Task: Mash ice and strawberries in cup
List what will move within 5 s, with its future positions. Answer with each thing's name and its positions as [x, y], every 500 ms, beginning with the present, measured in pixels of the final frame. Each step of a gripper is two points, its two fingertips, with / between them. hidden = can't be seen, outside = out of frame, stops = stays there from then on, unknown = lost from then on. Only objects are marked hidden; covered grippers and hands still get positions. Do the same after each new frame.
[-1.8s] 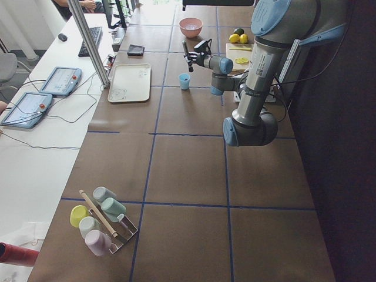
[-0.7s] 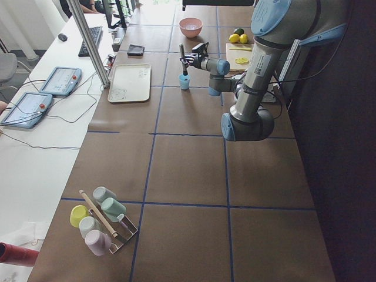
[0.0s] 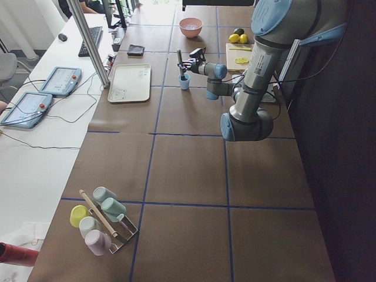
steel muddler with black tip: [181, 65] [181, 63] [182, 60] [183, 51] [178, 54] [172, 58] [173, 98] [174, 139] [175, 175] [178, 184] [180, 189]
robot's left gripper: [178, 65]/[180, 63] [178, 65]/[180, 64] [178, 63]/[181, 61] [181, 45]/[184, 44] [181, 45]/[184, 43] [169, 58]/[172, 56] [156, 88]/[159, 86] [158, 136]/[160, 132] [174, 182]/[174, 177] [176, 193]/[177, 189] [178, 191]/[178, 186]

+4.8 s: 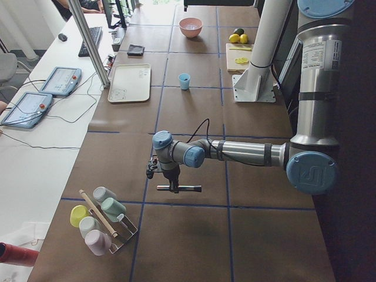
robot's left gripper: [177, 193]/[177, 188] [179, 190]/[179, 186] [180, 191]/[180, 186] [177, 190]/[179, 177] [171, 176]/[174, 160] [167, 187]/[172, 169] [167, 190]/[172, 171] [168, 188]/[173, 169] [168, 193]/[172, 173] [171, 200]/[174, 179] [170, 198]/[173, 178]
robot's right gripper: [186, 13]/[187, 9] [186, 13]/[187, 9] [186, 13]/[187, 9] [186, 13]/[187, 9] [185, 9]/[185, 5] [186, 5]/[186, 1] [189, 4]/outside stops

